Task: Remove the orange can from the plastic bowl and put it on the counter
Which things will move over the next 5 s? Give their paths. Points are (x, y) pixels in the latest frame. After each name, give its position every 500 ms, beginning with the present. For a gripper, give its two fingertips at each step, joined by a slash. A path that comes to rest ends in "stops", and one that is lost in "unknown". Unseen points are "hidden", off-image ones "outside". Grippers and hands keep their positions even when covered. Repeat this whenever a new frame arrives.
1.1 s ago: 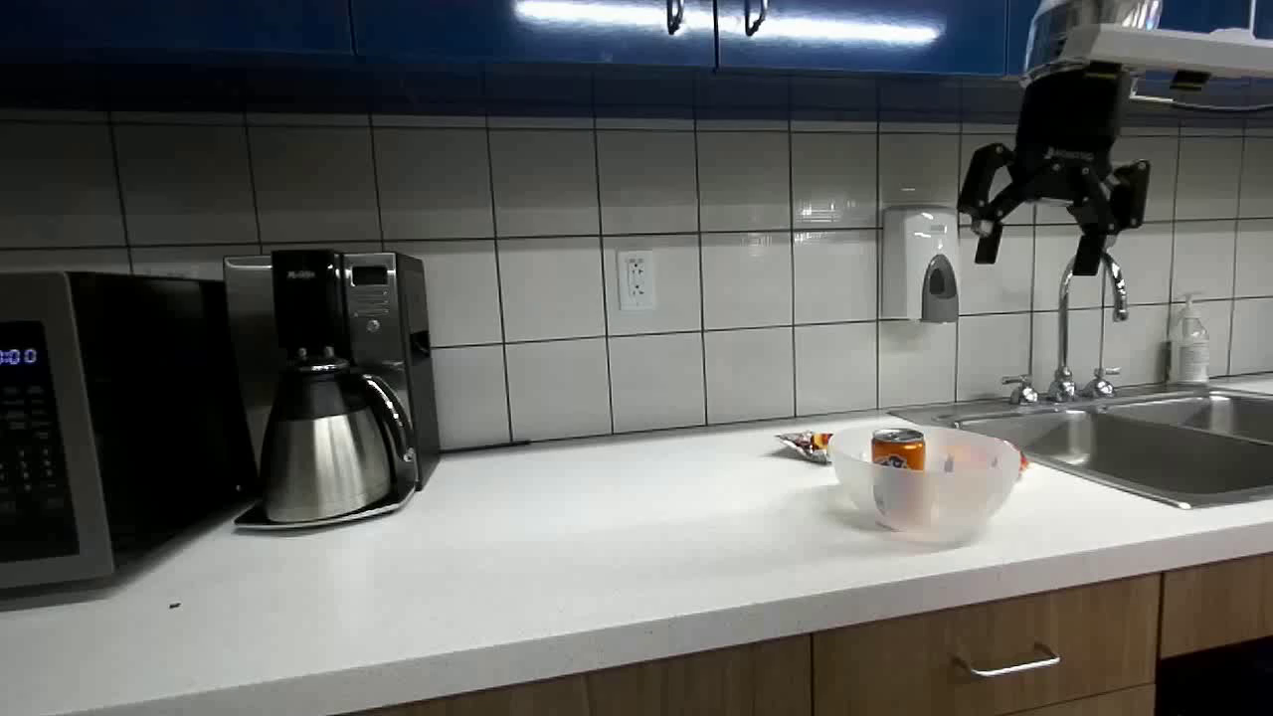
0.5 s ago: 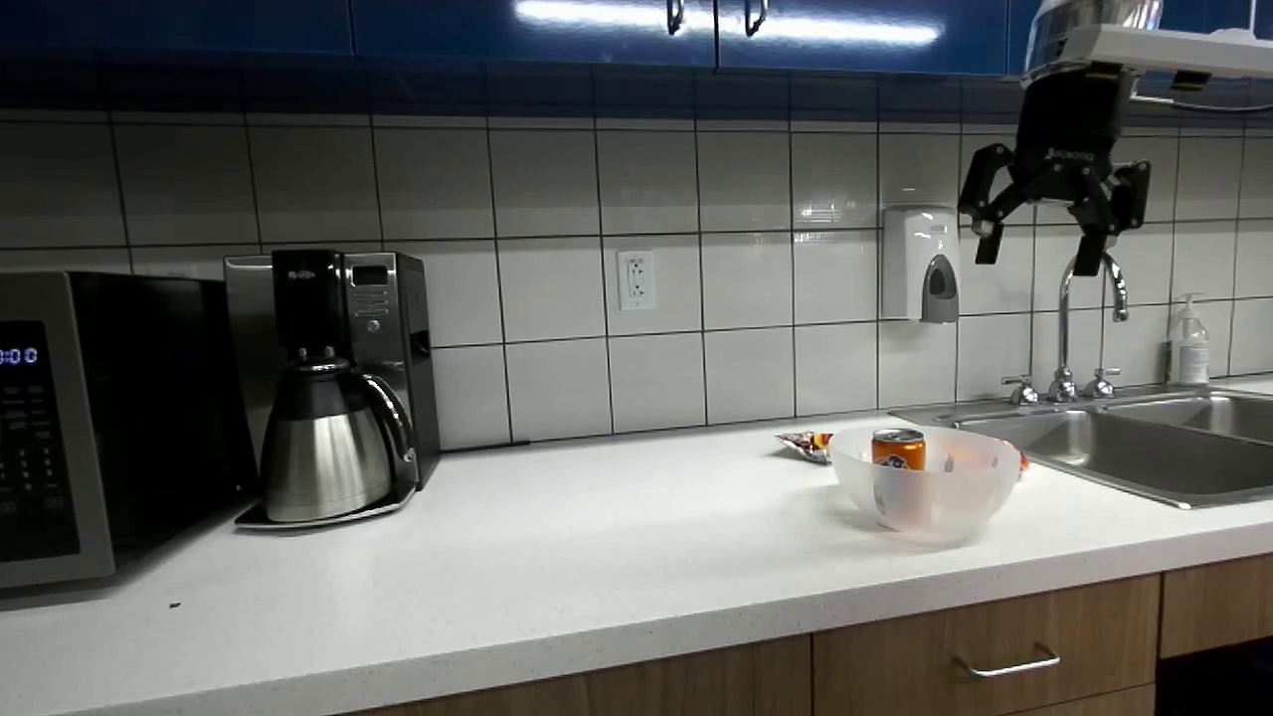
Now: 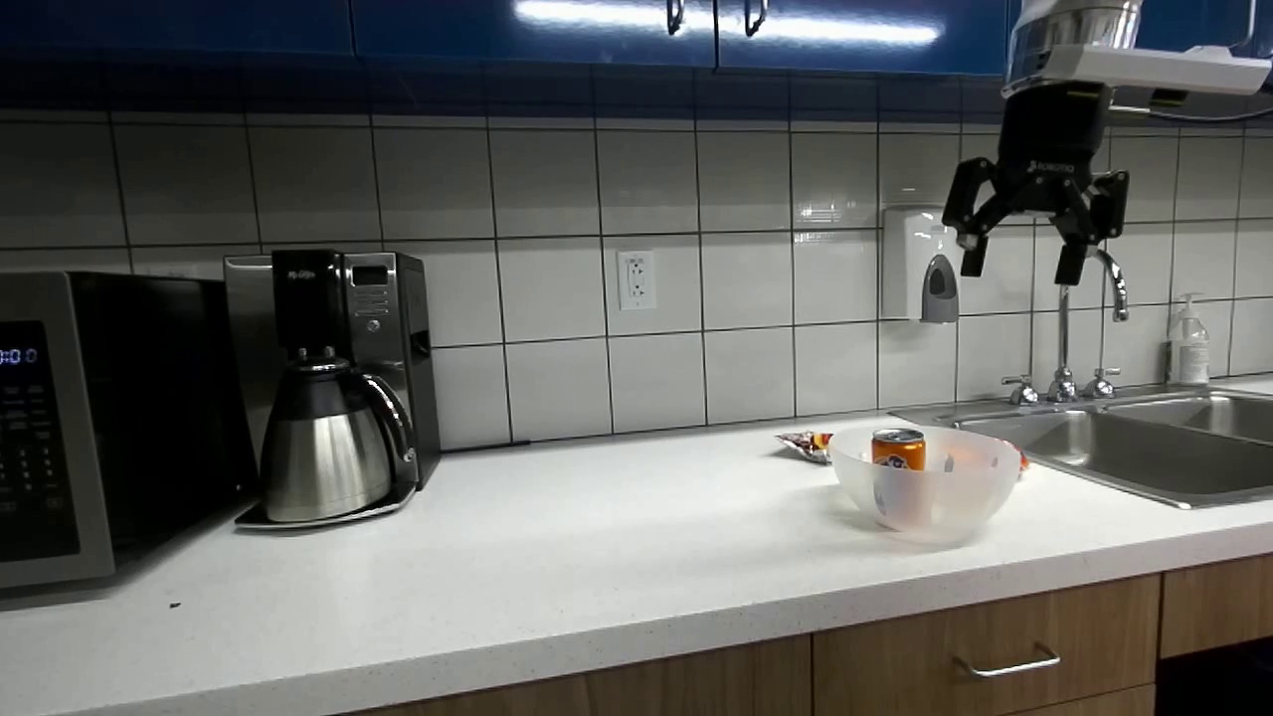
gripper: (1062, 284)/(977, 278) (1041, 307)/(964, 310) (1024, 349)/(952, 357) (1005, 382)/(936, 393) (981, 405)/(916, 417) (955, 423)/(893, 436) (944, 436)/(883, 449) (939, 453)/(880, 467) (937, 462)/(878, 476) (928, 475)/(887, 485) (928, 475)/(888, 484)

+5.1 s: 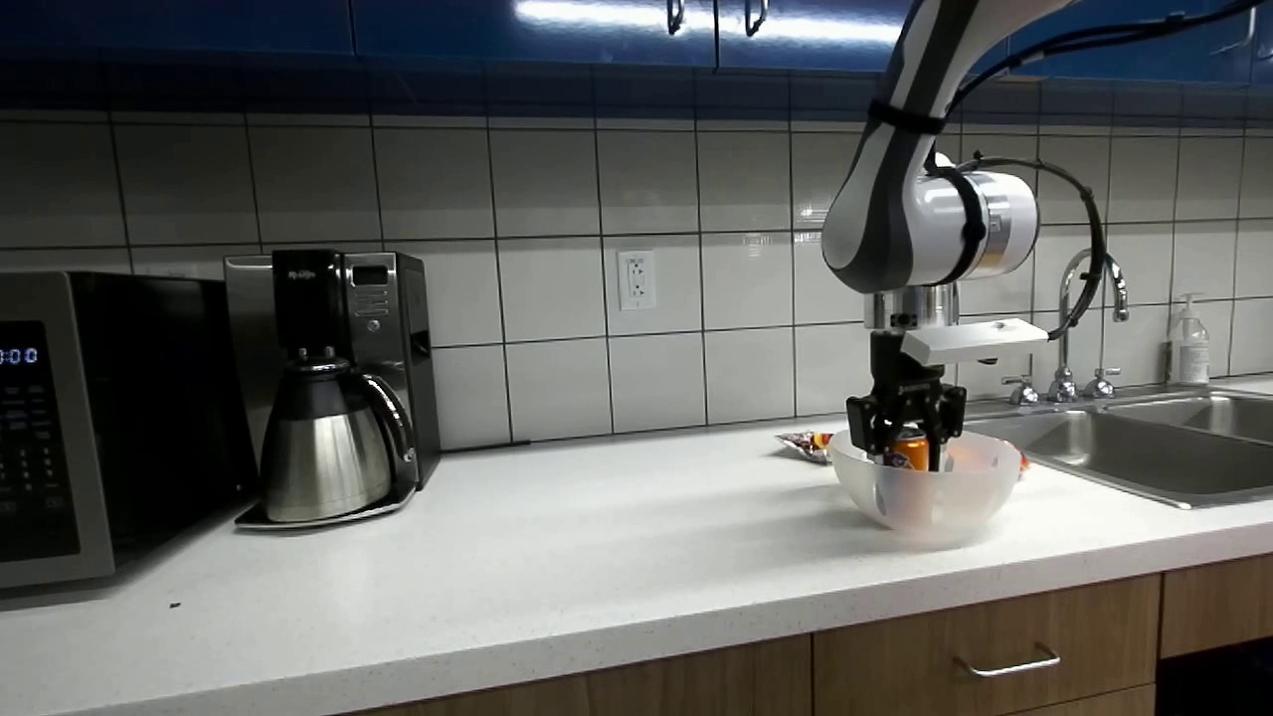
orange soda can: (905, 479) (892, 450) (866, 406) (812, 371) (774, 366) (766, 405) (770, 453) (776, 491) stops
gripper: (927, 473)/(887, 483) (916, 451)/(878, 460) (891, 409)/(853, 418) (834, 360)/(798, 369) (791, 363)/(755, 372) (787, 404)/(749, 413) (793, 454)/(753, 462) (802, 491)/(762, 500) (809, 487)/(755, 499) (807, 473)/(748, 485) (793, 433)/(733, 441)

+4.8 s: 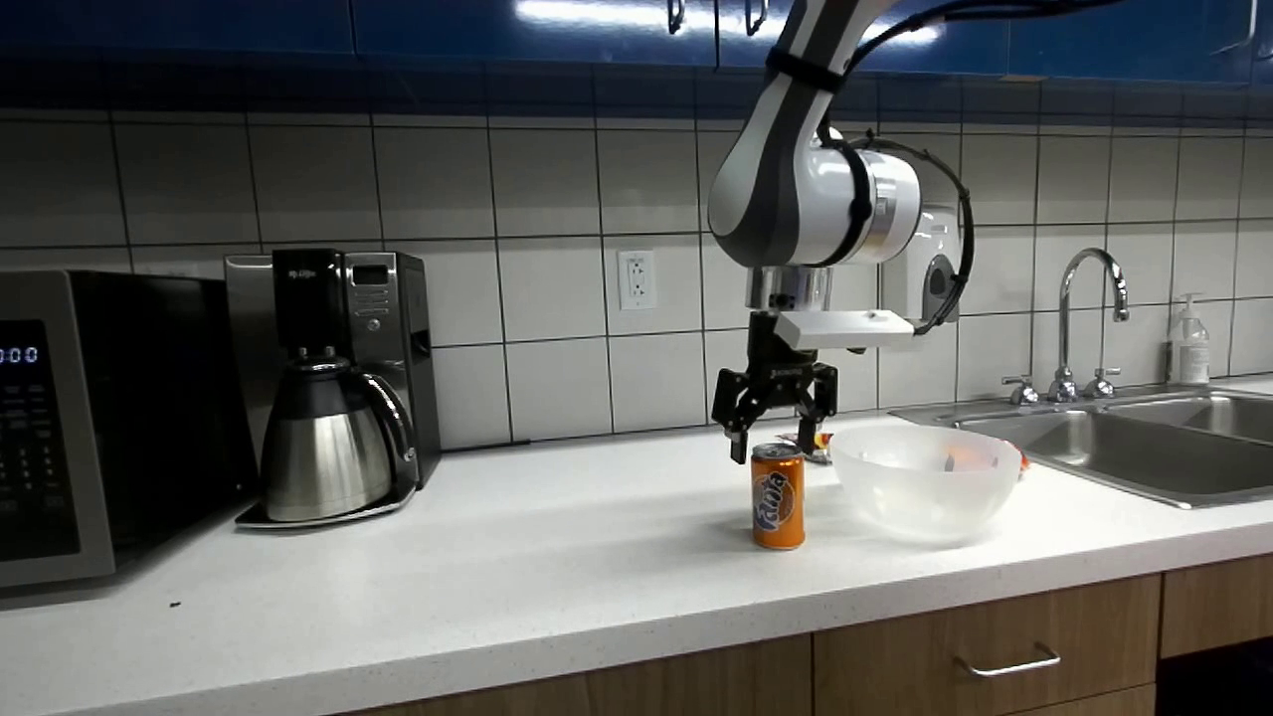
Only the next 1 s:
gripper: (800, 451)/(742, 462) (784, 405)/(722, 406) (798, 349)/(732, 338)

